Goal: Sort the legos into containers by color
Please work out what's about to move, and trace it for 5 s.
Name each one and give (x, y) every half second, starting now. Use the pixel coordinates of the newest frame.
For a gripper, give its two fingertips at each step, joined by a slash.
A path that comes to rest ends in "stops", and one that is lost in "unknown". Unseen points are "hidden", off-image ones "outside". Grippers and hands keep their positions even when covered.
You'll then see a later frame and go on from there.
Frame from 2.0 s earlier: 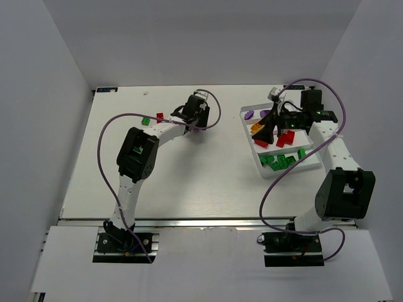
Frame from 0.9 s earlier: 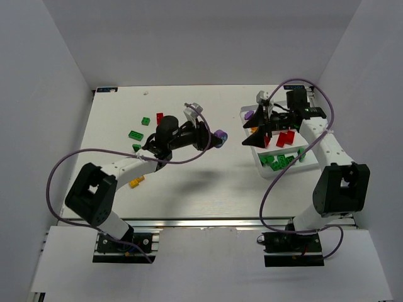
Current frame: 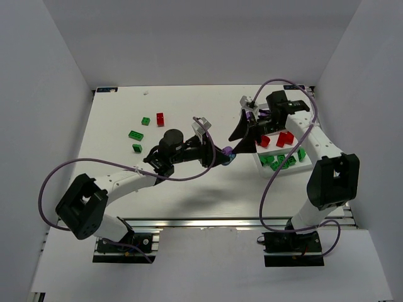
purple and blue lego: (228, 155) (225, 154) (225, 155) (225, 157) (225, 150) (263, 116) hidden hidden (287, 108) hidden hidden
robot's left gripper: (226, 154)/(230, 158) (225, 152)/(228, 156) (223, 154)/(227, 159) (222, 154)/(227, 159) (209, 144)/(221, 153) (180, 146)/(197, 148) (171, 153)/(187, 153) (167, 155)/(185, 153) (164, 132)/(166, 131) (159, 128)/(174, 125) (155, 121)/(169, 120)
robot's right gripper: (231, 152)/(228, 140) (228, 157)/(225, 146) (227, 153)/(226, 148) (228, 155)/(226, 150) (228, 146)/(228, 140) (271, 107)/(277, 104) (286, 97)/(293, 95) (281, 103)/(294, 99) (272, 105)/(283, 97) (261, 125)/(263, 122) (261, 129)/(263, 126)

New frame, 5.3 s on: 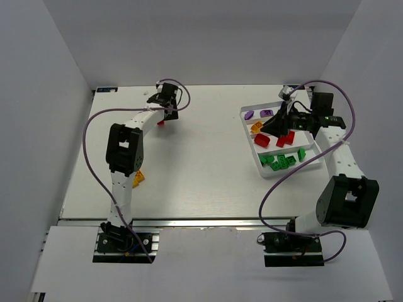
red lego brick: (160, 119) (160, 119) (163, 119) (198, 126) (251, 132) (276, 127) (278, 124) (278, 131) (272, 148) stops
robot's left gripper: (155, 119)/(169, 118) (152, 123)/(165, 122) (158, 121)/(164, 121) (203, 129)/(209, 129) (252, 136)/(257, 137) (275, 131)/(279, 132) (274, 128)/(279, 129) (273, 133)/(280, 134) (269, 130)/(272, 131) (204, 117)/(217, 118) (145, 146)/(163, 140)
robot's right gripper: (261, 129)/(263, 125) (260, 131)/(263, 127) (260, 130)/(263, 127) (267, 122)/(267, 122) (277, 119)/(277, 119) (284, 116)/(284, 116) (289, 114)/(289, 114) (289, 113)/(289, 113) (283, 118)/(288, 114) (267, 123)/(272, 113) (221, 153)/(222, 143)

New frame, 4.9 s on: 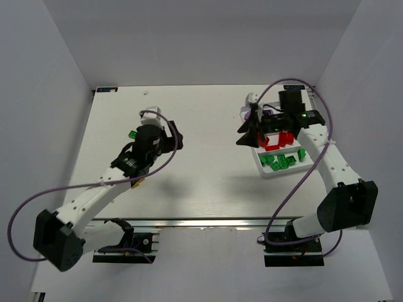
long orange lego brick: (137, 174) (137, 174) (137, 174) (137, 174) (137, 174) (139, 173) (156, 162) (223, 125) (282, 119) (281, 117) (278, 119)
robot's left gripper: (161, 138)/(181, 135) (136, 159)/(139, 157) (115, 163)/(125, 155) (108, 168)/(116, 160) (104, 173)/(113, 164) (104, 178)/(113, 169) (122, 178)/(133, 169) (132, 176)/(145, 167) (140, 176)/(155, 167) (137, 177)/(152, 166) (137, 179)/(153, 169)
robot's right gripper: (236, 142)/(237, 132) (196, 170)/(199, 160) (144, 184)/(153, 175) (131, 173)/(142, 167) (131, 173)/(143, 166) (135, 170)/(141, 166) (155, 156)/(160, 152) (232, 121)/(238, 117) (277, 114)/(283, 113) (274, 114)/(280, 112) (270, 117)/(281, 114)

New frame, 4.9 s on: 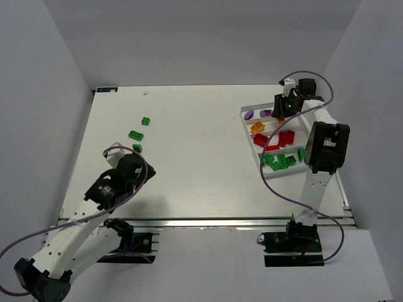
long orange lego brick: (280, 117) (275, 124) hidden hidden hidden (275, 125) hidden hidden hidden hidden hidden
small orange lego brick: hidden hidden hidden (134, 183) (138, 181) (194, 150) (228, 142) (240, 142) (240, 143) (239, 145) (245, 140)
robot's left gripper: (137, 179)/(151, 168) (135, 177)/(151, 167) (127, 181)/(137, 173) (127, 186)/(140, 179) (135, 181)/(141, 178) (196, 146)/(202, 145) (236, 137)/(241, 138) (241, 142)/(245, 147) (238, 141)/(242, 146) (236, 141)/(241, 147) (221, 135)/(234, 146)
robot's right gripper: (273, 116)/(279, 114) (268, 116)/(281, 111) (258, 125)/(259, 123) (254, 137)/(257, 132) (255, 135)/(258, 129) (268, 122)/(268, 122) (258, 125)/(265, 124) (238, 132)/(245, 134) (234, 141)/(241, 142) (235, 142)/(238, 143) (240, 138)/(243, 138)

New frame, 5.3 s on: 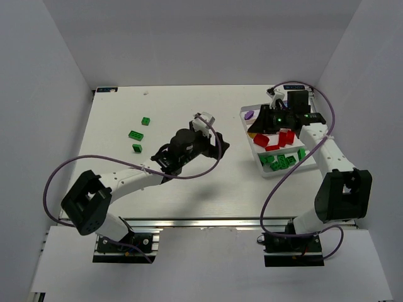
small orange lego brick: (253, 133) (269, 124) (272, 120) (270, 124) (268, 127) stops
small green lego brick: (137, 148) (137, 148) (137, 148) hidden hidden hidden (137, 148) (137, 148) hidden hidden (268, 149)
robot's left gripper: (212, 135)/(228, 143) (179, 150)/(198, 151) (162, 160)/(181, 156) (147, 152)/(164, 143) (132, 155)/(147, 144) (134, 154)/(148, 143) (133, 152)/(143, 145) (136, 149)/(140, 147) (163, 147)/(167, 145) (240, 152)/(243, 151) (274, 153)/(277, 152)
robot's right gripper: (249, 130)/(252, 130) (267, 121)/(271, 120) (269, 118)/(273, 118) (265, 117)/(275, 116) (261, 124)/(270, 110) (257, 141)/(264, 127) (257, 140)/(263, 127) (257, 141)/(264, 127) (258, 139)/(265, 125) (280, 122)/(281, 122) (295, 118)/(296, 117)

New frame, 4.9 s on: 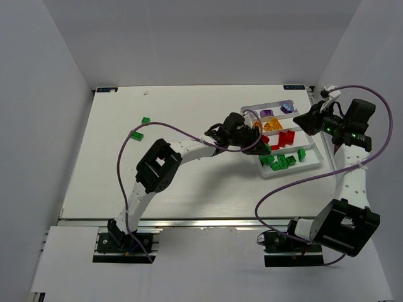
small green lego brick: (267, 149) (276, 151) (284, 155) stops
long green lego brick: (136, 135) (136, 135) (136, 135) (136, 135) hidden hidden hidden (136, 135) (136, 138) (189, 136) (248, 145)
robot's left gripper: (266, 153)/(269, 152) (276, 155)/(279, 154) (277, 155)/(284, 153) (259, 147)/(260, 147) (176, 138)/(188, 130) (136, 147)/(149, 136) (132, 142)/(144, 132) (130, 141)/(140, 133) (133, 141)/(137, 137) (202, 136)/(207, 134) (260, 149)/(264, 149)
robot's right gripper: (293, 118)/(294, 118) (295, 118)/(296, 117) (295, 117)/(297, 116) (286, 122)/(299, 111) (263, 136)/(265, 131) (259, 139)/(261, 135) (259, 139)/(262, 135) (259, 139)/(262, 135) (259, 139)/(262, 135) (271, 128)/(271, 128) (282, 125)/(282, 125)

